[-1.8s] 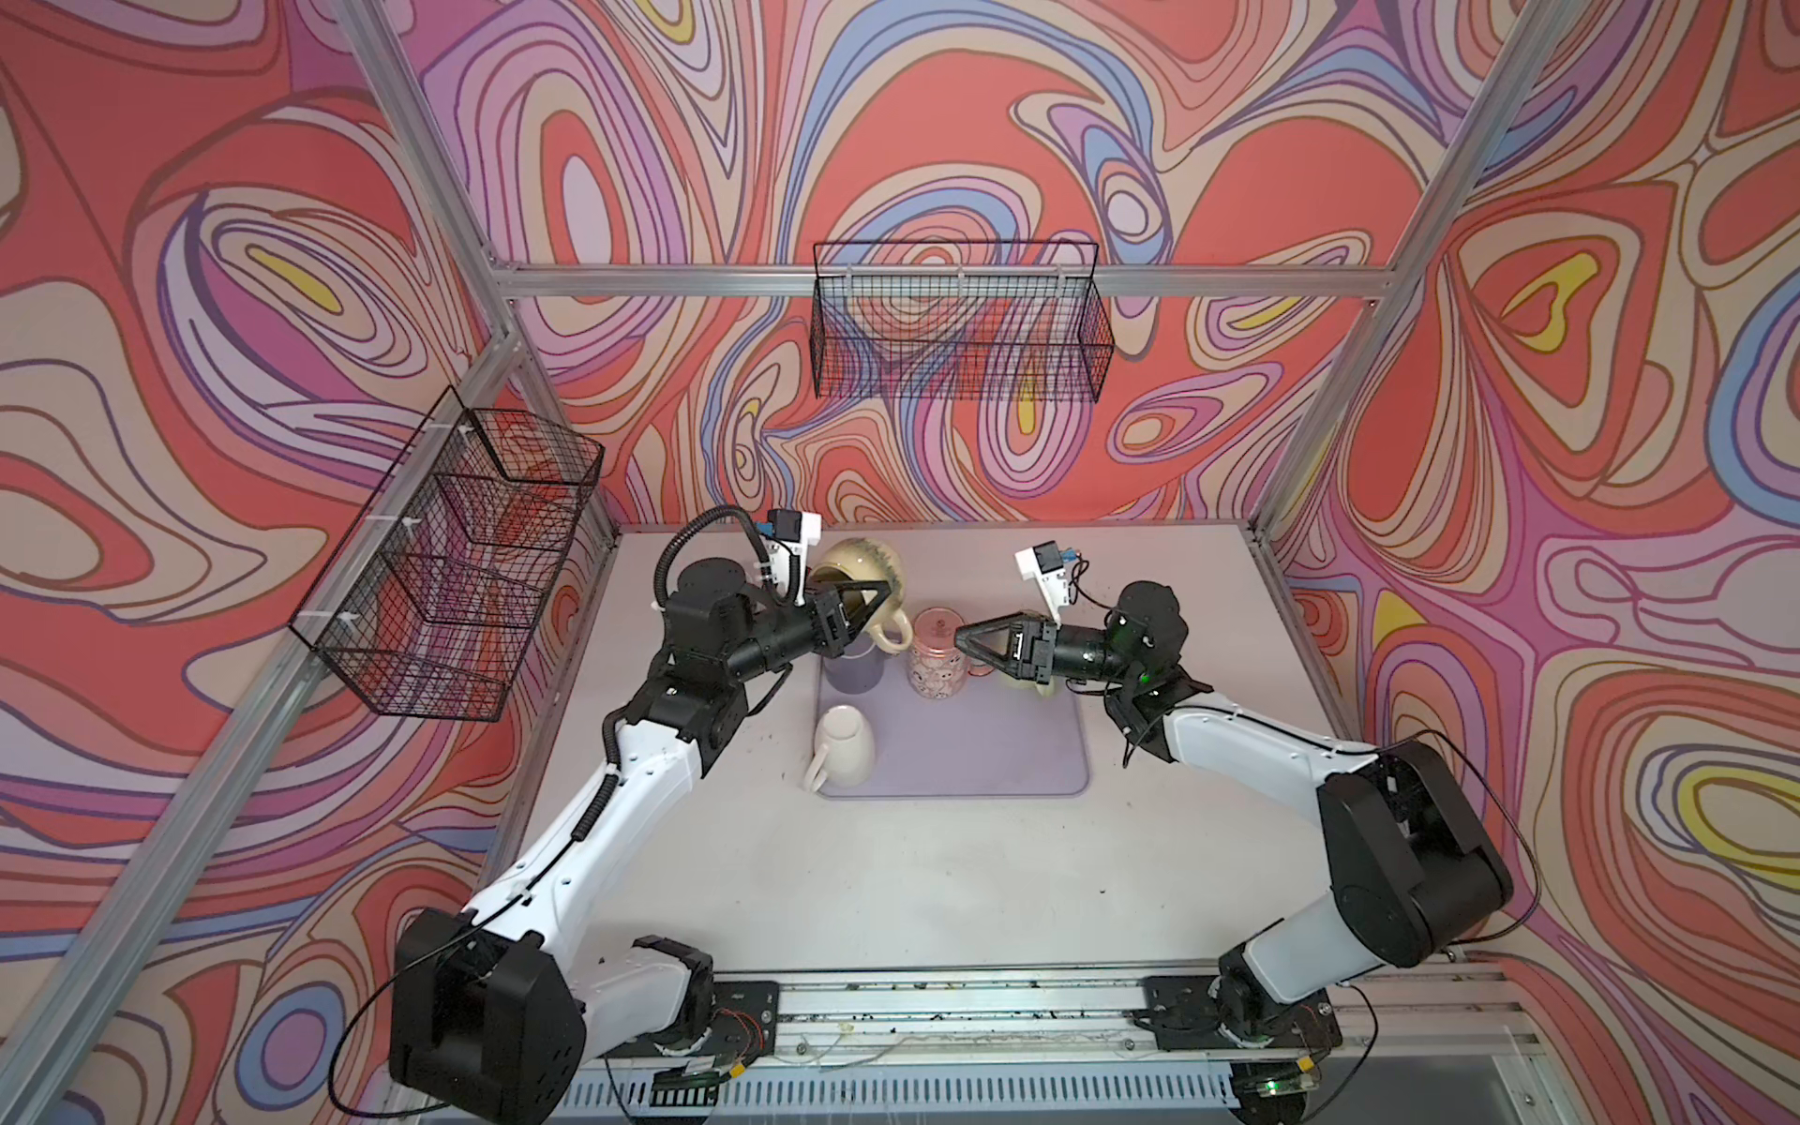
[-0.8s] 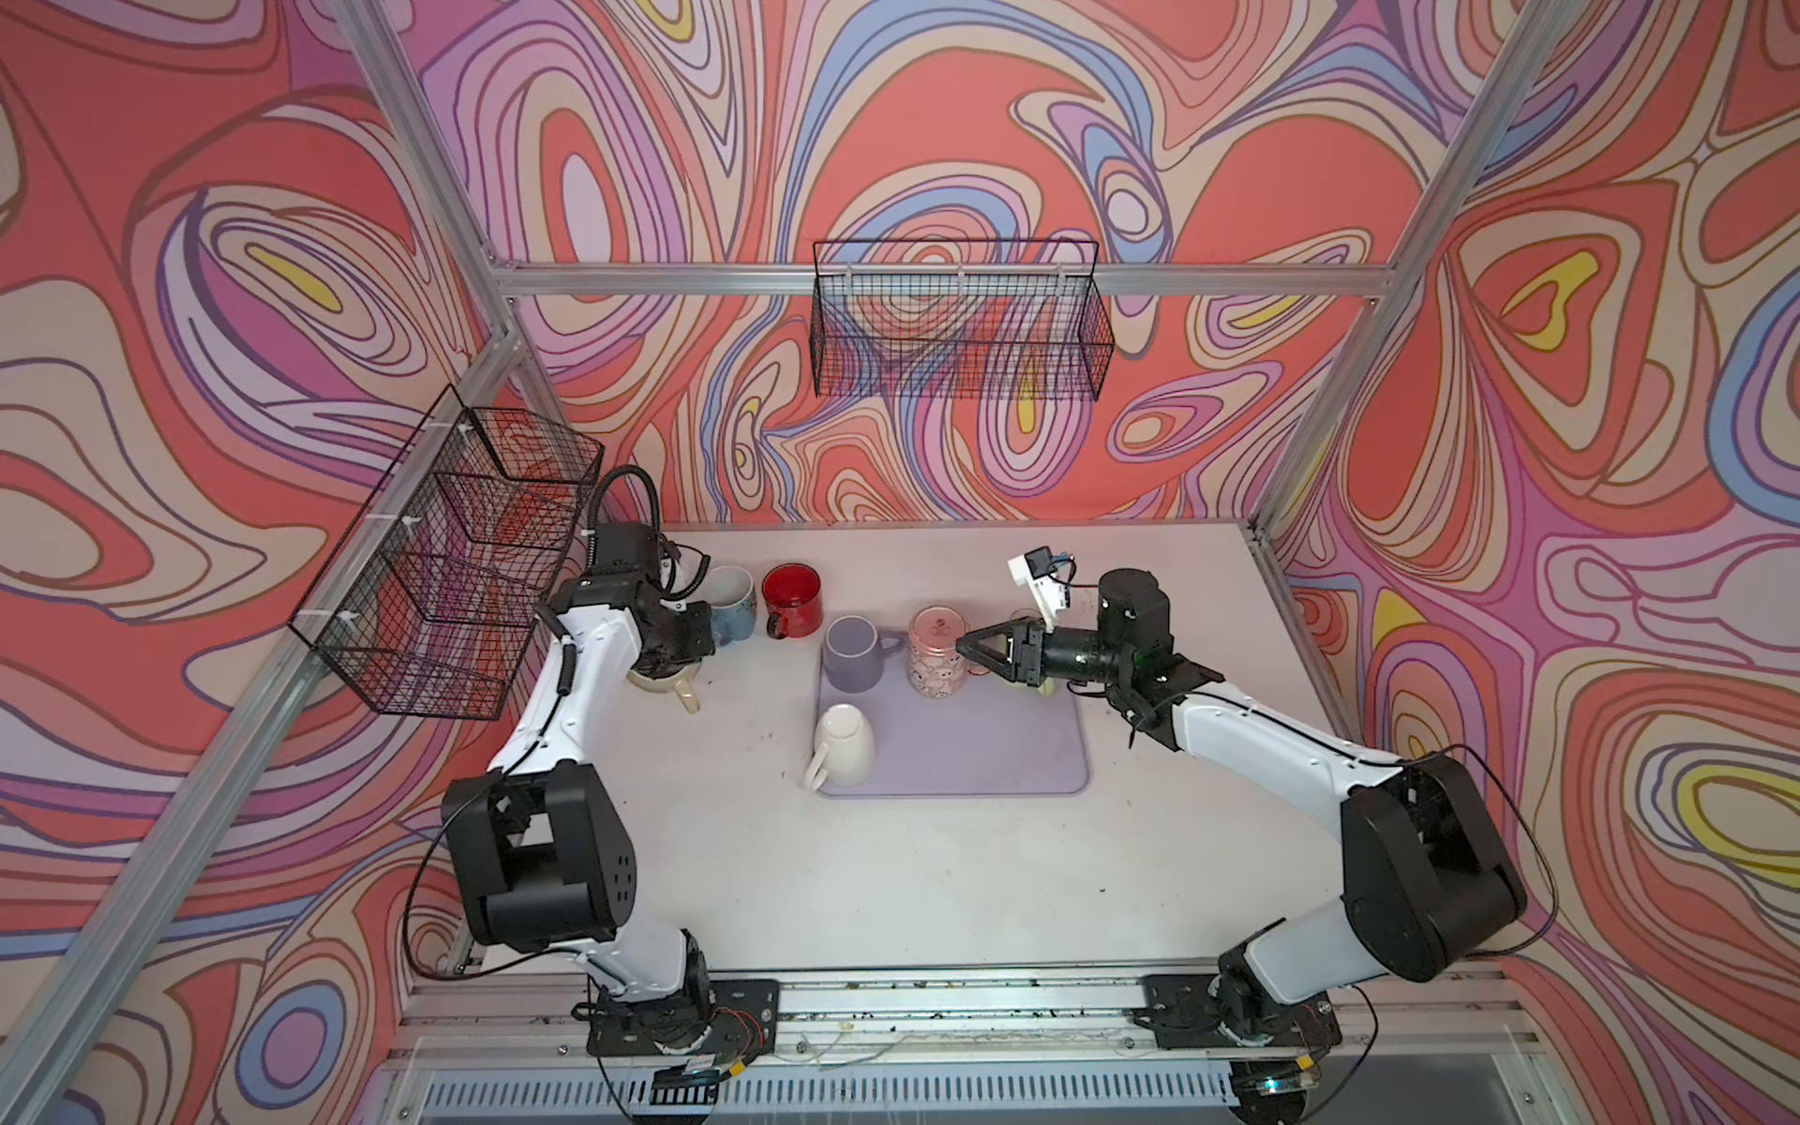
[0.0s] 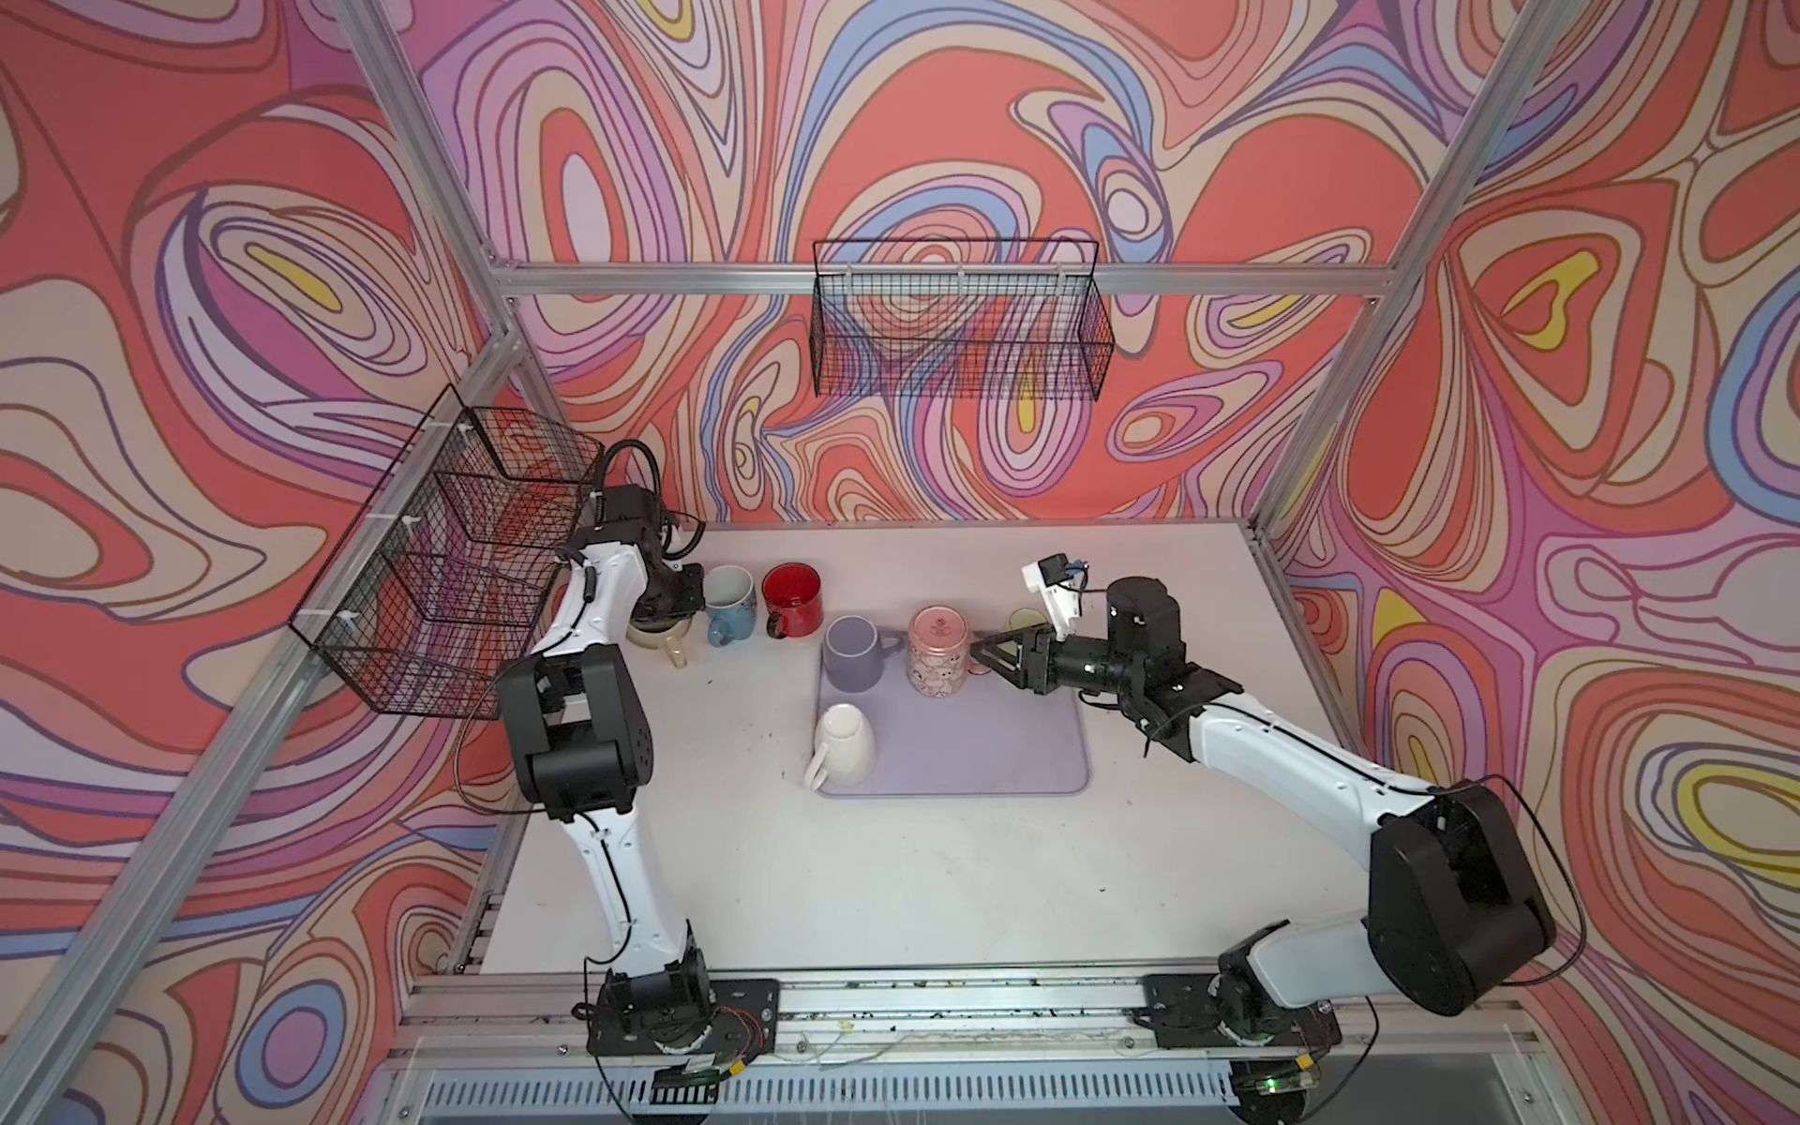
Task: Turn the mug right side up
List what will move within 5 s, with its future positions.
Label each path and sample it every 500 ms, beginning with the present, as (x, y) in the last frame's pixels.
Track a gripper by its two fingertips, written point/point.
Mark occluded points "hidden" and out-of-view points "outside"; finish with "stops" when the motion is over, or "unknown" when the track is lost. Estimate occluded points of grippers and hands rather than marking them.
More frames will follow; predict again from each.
robot's left gripper: (688, 610)/(692, 610) (699, 614)/(703, 613) (696, 616)/(703, 615) (692, 610)/(706, 608) (684, 603)/(705, 601) (682, 607)/(707, 605) (695, 585)/(721, 584) (758, 592)/(785, 599) (818, 623)/(842, 632) (835, 625)/(857, 635) (835, 625)/(858, 634)
robot's right gripper: (972, 649)/(983, 645) (975, 651)/(987, 648) (976, 652)/(989, 649) (977, 653)/(991, 650) (978, 658)/(992, 655) (988, 646)/(1005, 643) (999, 649)/(1018, 645) (1019, 663)/(1043, 658) (1031, 681)/(1053, 674) (1028, 691)/(1044, 686) (1034, 685)/(1039, 684)

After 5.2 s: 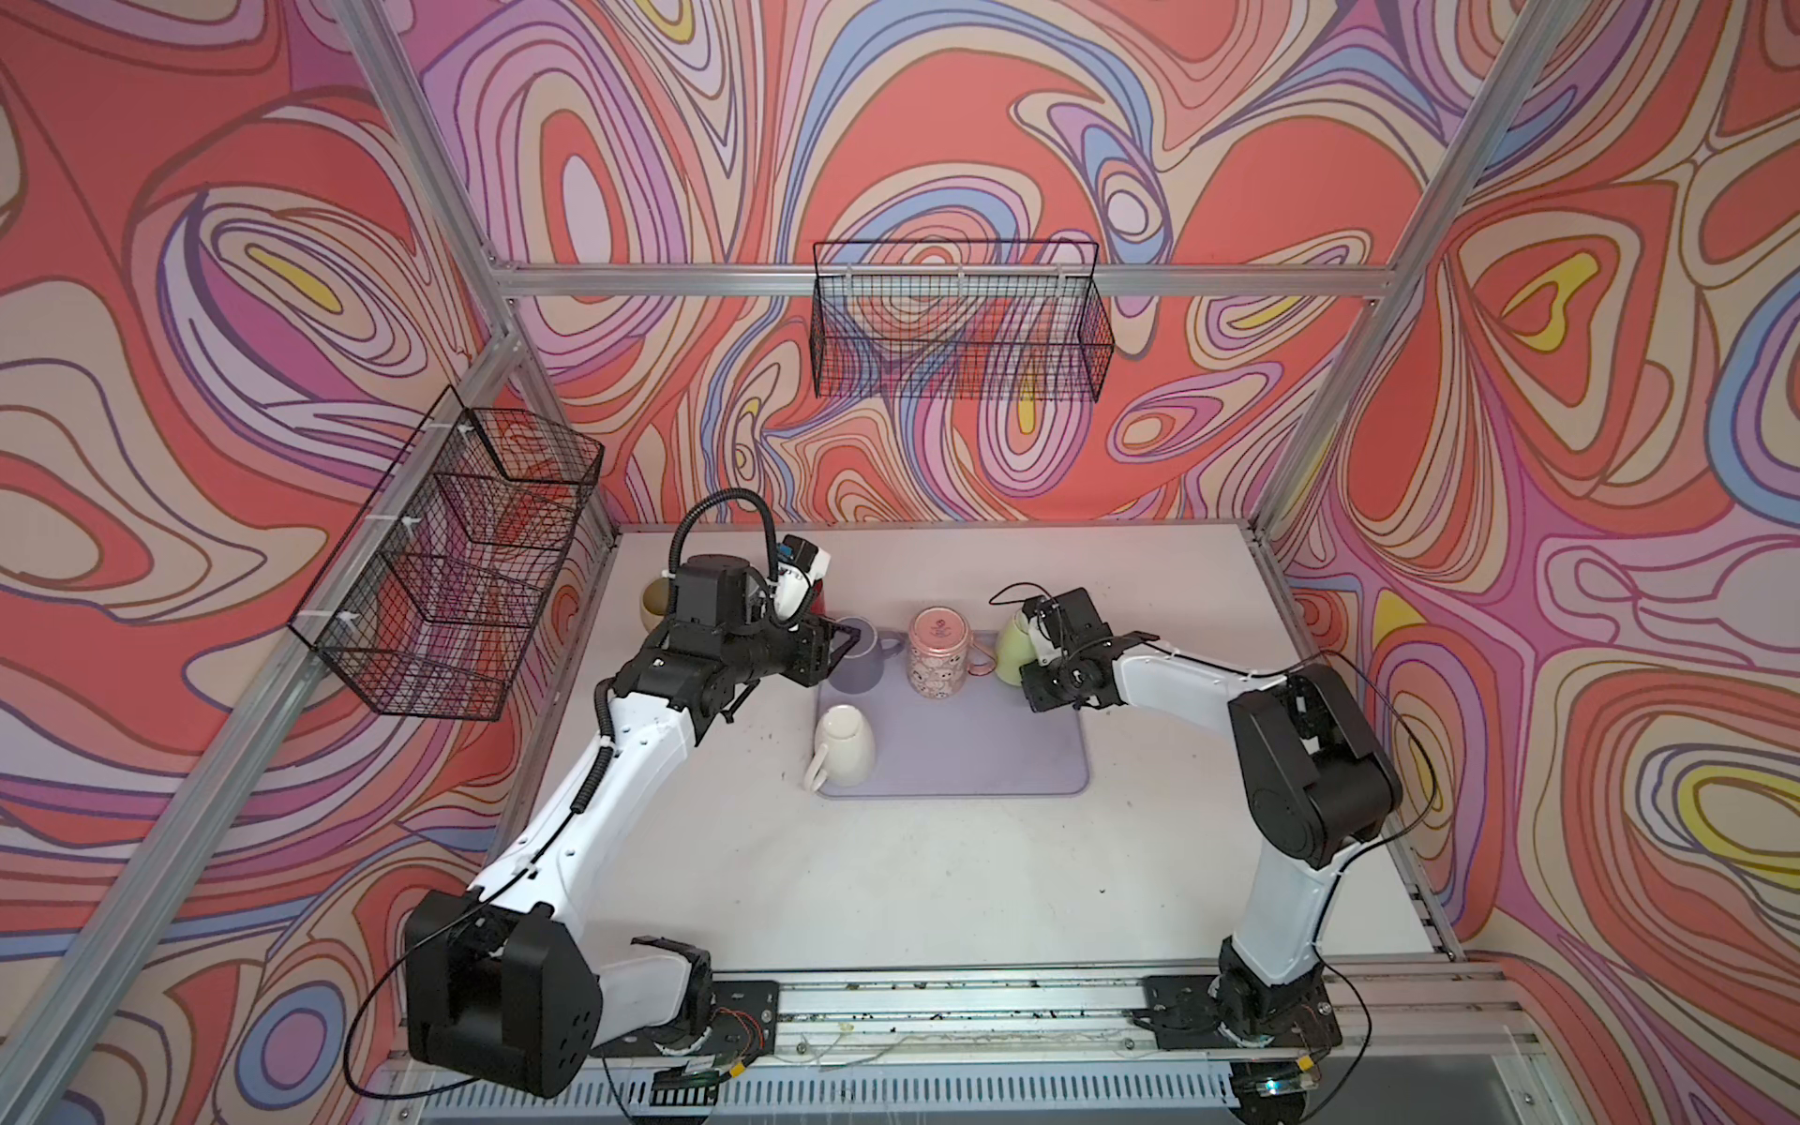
light green mug: (1024, 650) (1025, 642) (1028, 622) (1020, 595) (1007, 574) (992, 564) stops
robot's left gripper: (836, 625)/(859, 635) (837, 626)/(859, 636) (837, 626)/(859, 635) (842, 621)/(864, 630) (876, 610)/(895, 619) (949, 598)/(963, 609) (963, 583)/(976, 596) (973, 570)/(985, 583) (987, 569)/(997, 581) stops
robot's right gripper: (1034, 686)/(1039, 685) (1041, 673)/(1046, 672) (1044, 661)/(1049, 660) (1039, 628)/(1044, 627) (1014, 612)/(1018, 611) (989, 616)/(991, 615) stops

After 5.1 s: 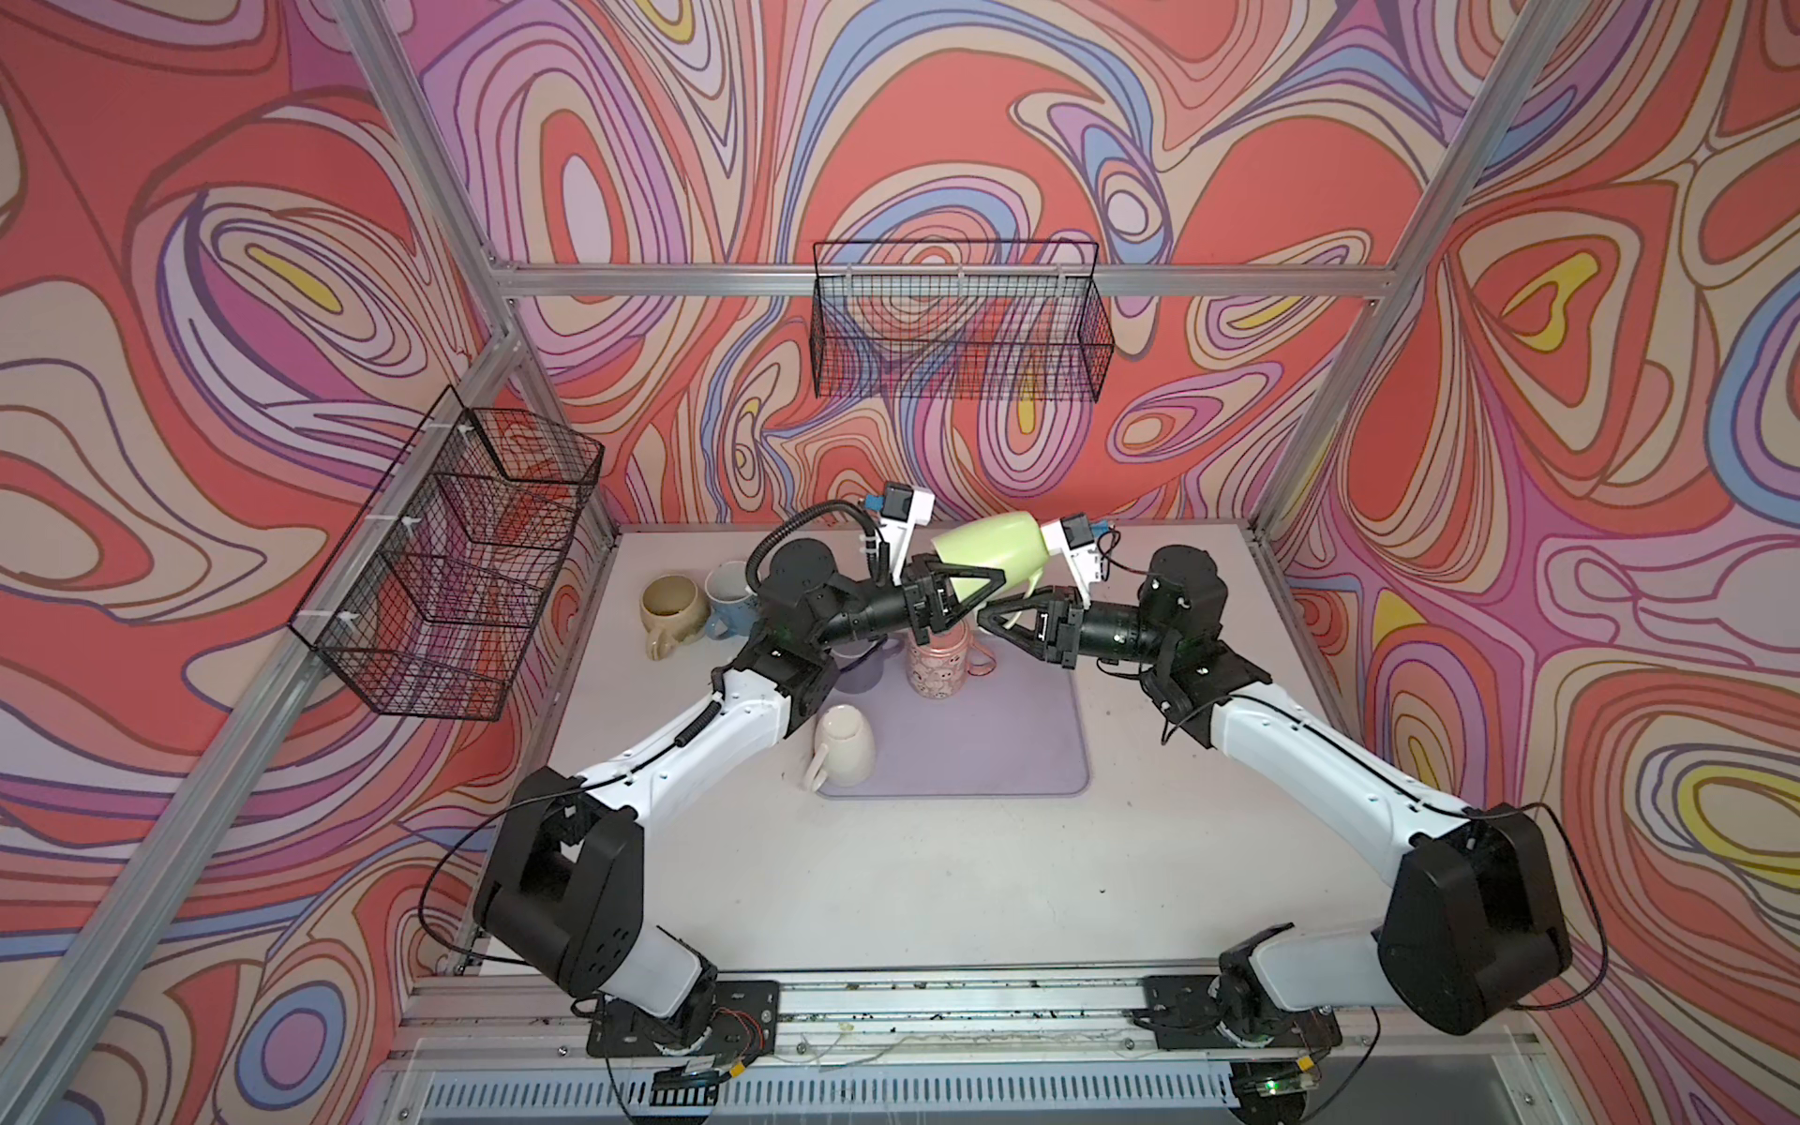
light green mug: (990, 562) (933, 568) (838, 588) (738, 649) (727, 682) (728, 666) (725, 663) (723, 658) hidden (723, 658) (723, 658)
robot's left gripper: (999, 573)/(1002, 576) (978, 570)/(981, 572) (868, 579)/(873, 580) (756, 672)/(762, 673) (746, 683)/(752, 684) (752, 670)/(757, 671) (741, 656)/(758, 658) (728, 633)/(751, 636) (781, 691)/(804, 697) (802, 758)/(823, 760) (827, 758)/(847, 761)
robot's right gripper: (979, 615)/(981, 610) (979, 614)/(984, 607) (985, 611)/(993, 602) (1012, 593)/(1028, 588) (1022, 601)/(1039, 597) (1022, 610)/(1039, 607) (1023, 610)/(1039, 607) (1024, 610)/(1041, 607) (1022, 578)/(1040, 573) stops

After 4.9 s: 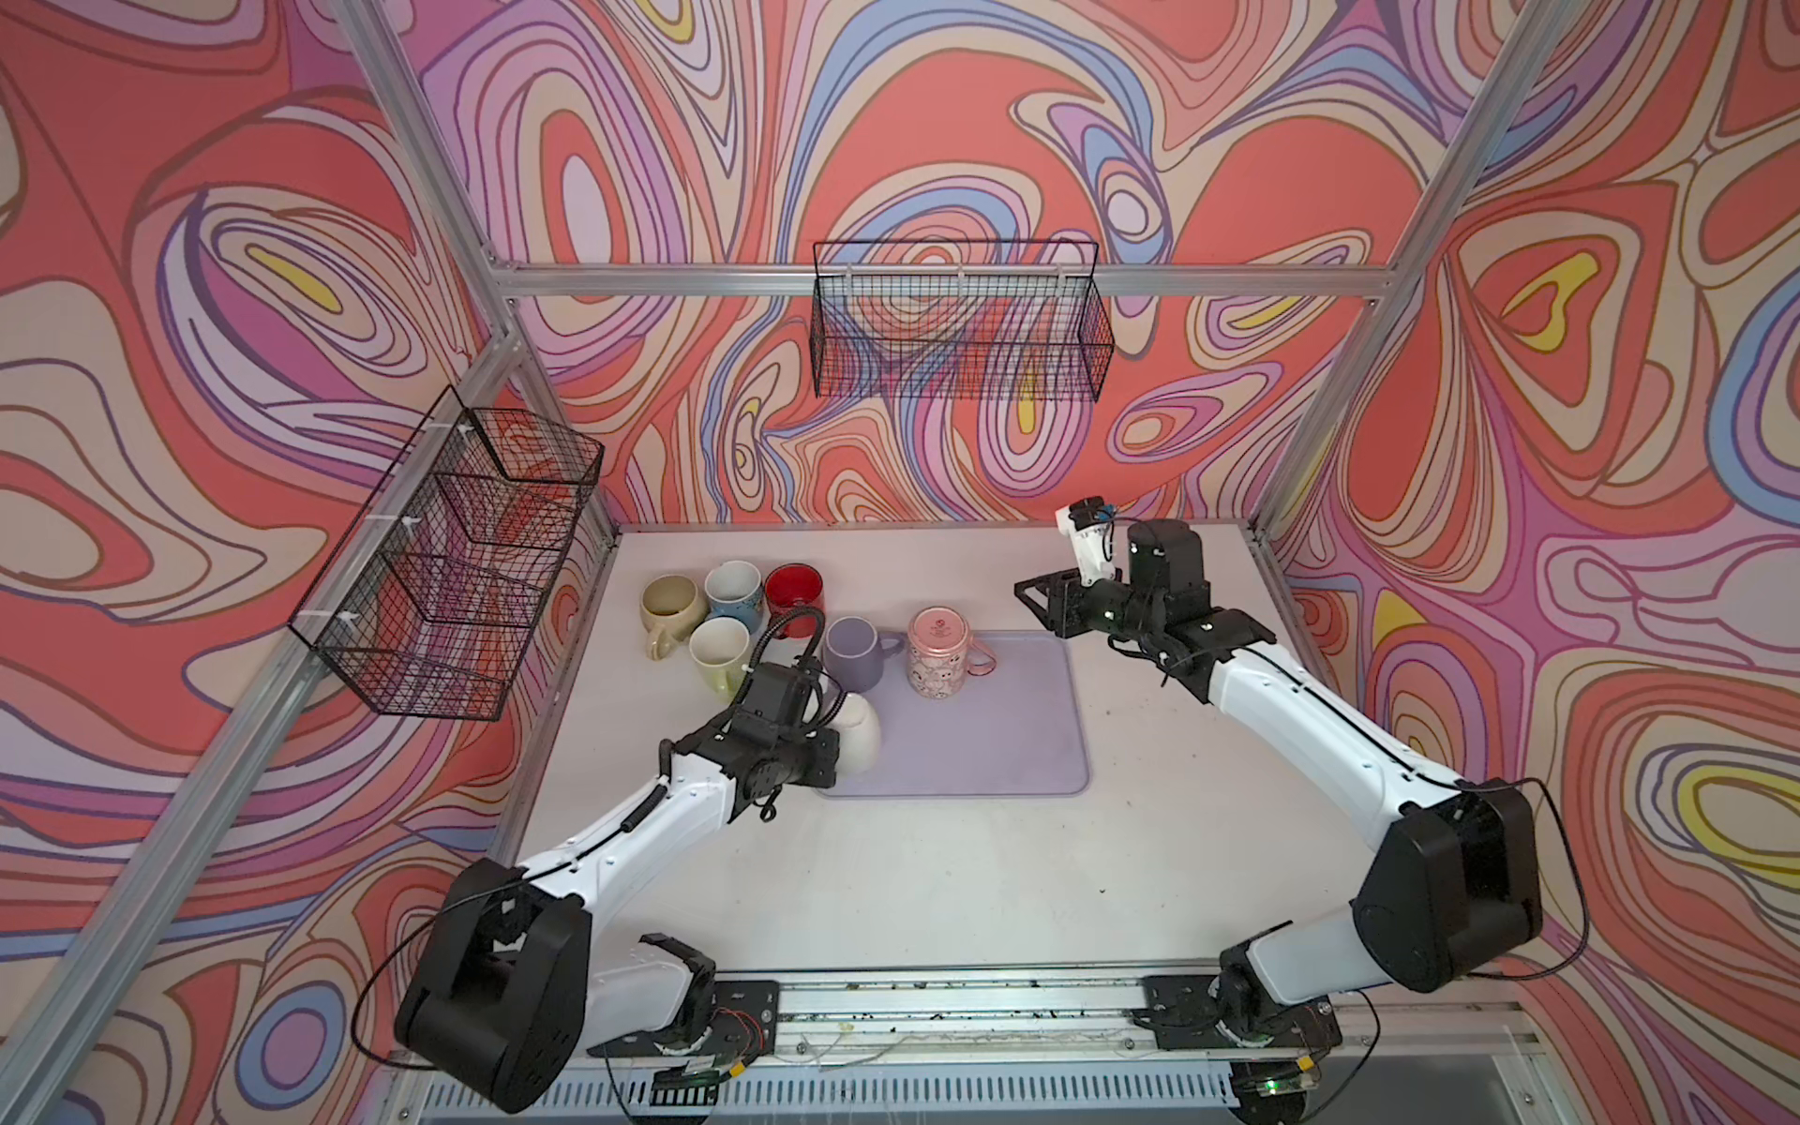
white mug: (849, 737) (858, 734) (858, 734) (858, 734) (863, 731) (875, 712) (906, 664) (911, 622) (931, 616) (942, 610) (945, 599)
robot's left gripper: (817, 751)/(837, 753) (842, 756)/(861, 760) (841, 758)/(864, 763) (845, 763)/(865, 768) (855, 762)/(862, 764) (860, 748)/(867, 750) (898, 703)/(905, 705) (914, 664)/(920, 665) (937, 660)/(942, 661) (951, 654)/(955, 655) (958, 644)/(963, 645)
robot's right gripper: (1017, 588)/(1035, 584) (1018, 592)/(1036, 588) (1019, 594)/(1036, 590) (1019, 593)/(1036, 589) (1019, 593)/(1036, 589) (1020, 597)/(1036, 593) (1045, 606)/(1057, 604) (1035, 613)/(1038, 607) (997, 625)/(997, 616) (966, 623)/(964, 615) (952, 612)/(949, 608)

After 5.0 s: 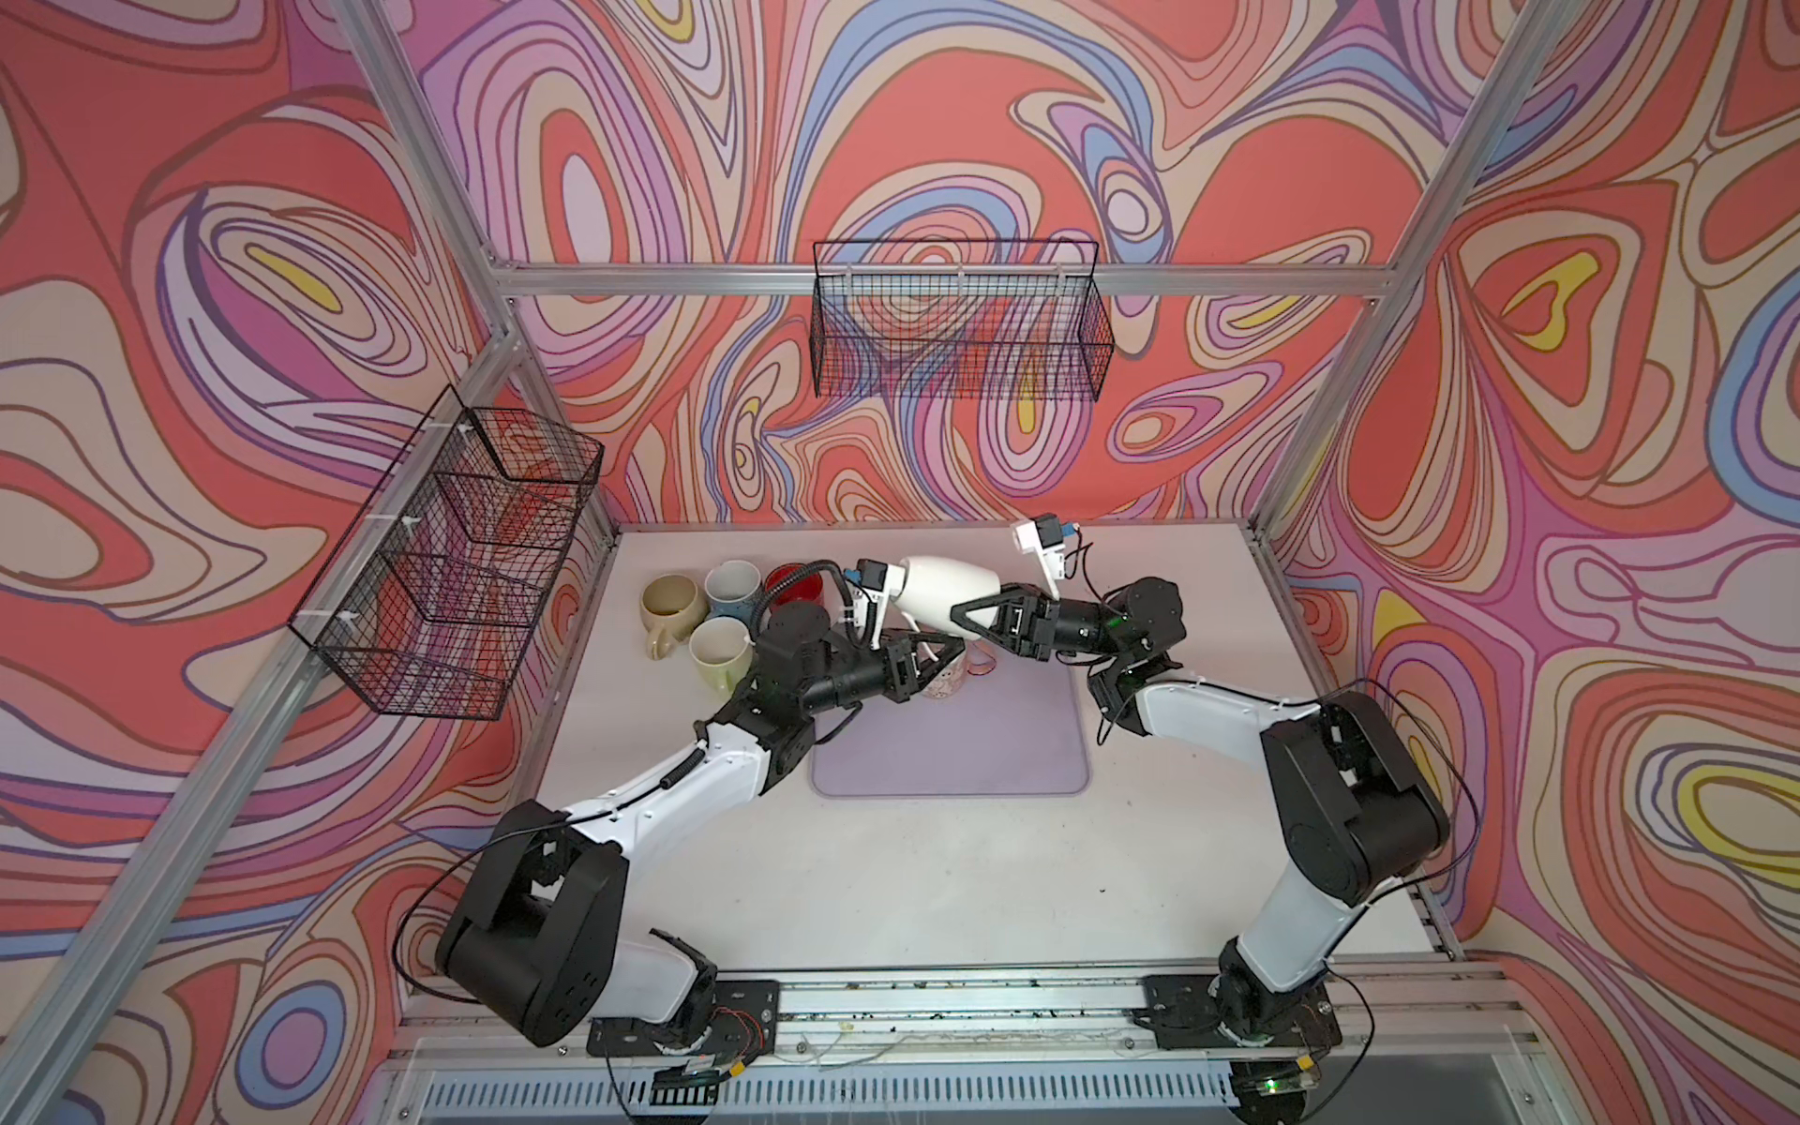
white mug: (945, 599) (943, 603) (949, 609) (992, 605) (1082, 585) (1128, 591) (1137, 586) (1139, 579) (1139, 579) (1139, 579) hidden
robot's left gripper: (958, 644)/(963, 645) (961, 639)/(967, 641) (933, 644)/(951, 646) (915, 650)/(938, 653) (853, 624)/(886, 633) (799, 684)/(834, 700) (799, 697)/(832, 713) (800, 697)/(832, 714) (800, 697)/(832, 714) (801, 696)/(834, 711) (845, 685)/(872, 693)
robot's right gripper: (952, 612)/(949, 608) (952, 607)/(951, 605) (941, 612)/(941, 611) (960, 607)/(962, 607) (1053, 589)/(1056, 588) (1118, 601)/(1121, 600) (1118, 599)/(1121, 599) (1117, 594)/(1127, 594) (1113, 587)/(1125, 586) (1119, 560)/(1133, 559) (1062, 585)/(1073, 582)

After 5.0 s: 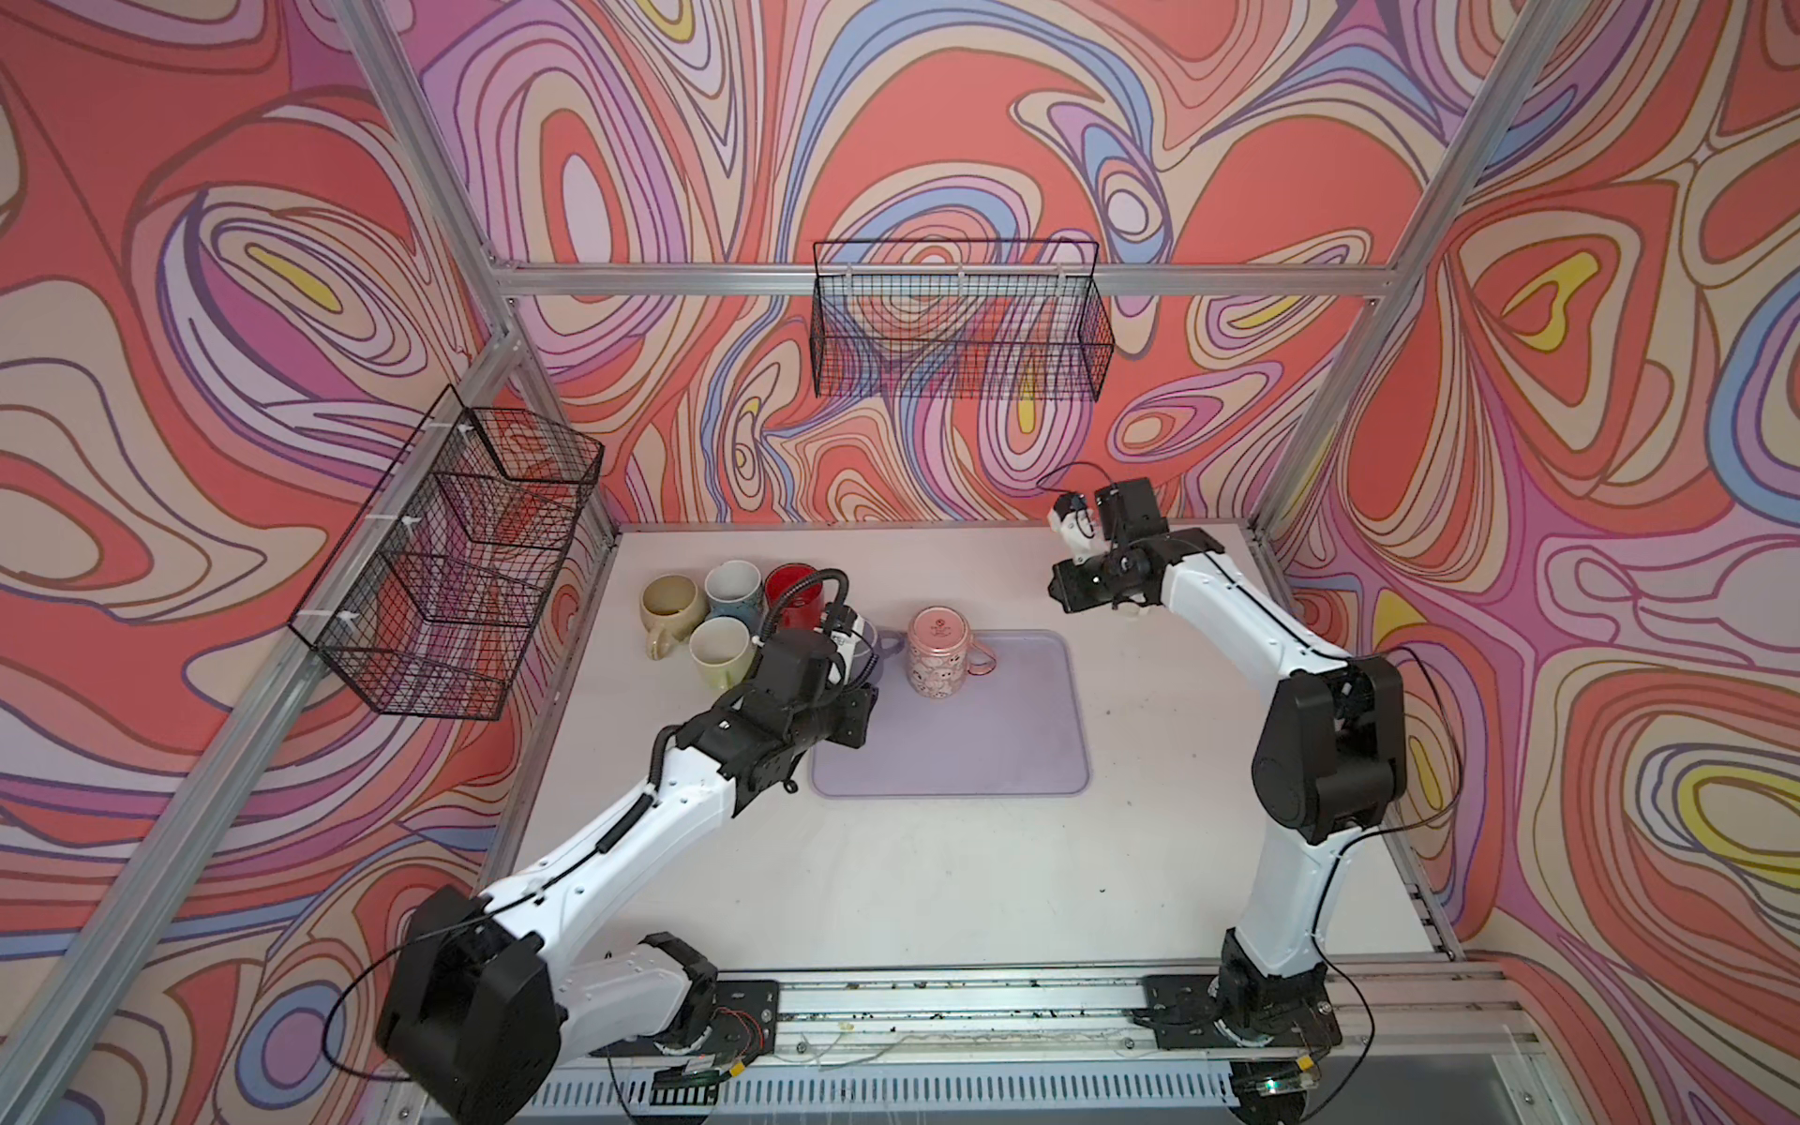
pink patterned mug: (942, 652) (945, 650) (948, 647) (962, 639) stops
robot's left gripper: (850, 686)/(876, 693) (908, 667)/(920, 670) (930, 663)/(930, 663) (942, 649)/(942, 649) (920, 675)/(926, 676) (924, 664)/(947, 678) (936, 665)/(954, 677) (946, 679)/(960, 689) stops
robot's right gripper: (1053, 592)/(1063, 589) (1002, 631)/(1007, 629) (979, 649)/(979, 649) (959, 683)/(959, 683) (975, 679)/(975, 679) (1013, 644)/(1013, 644) (1028, 646)/(1028, 646) stops

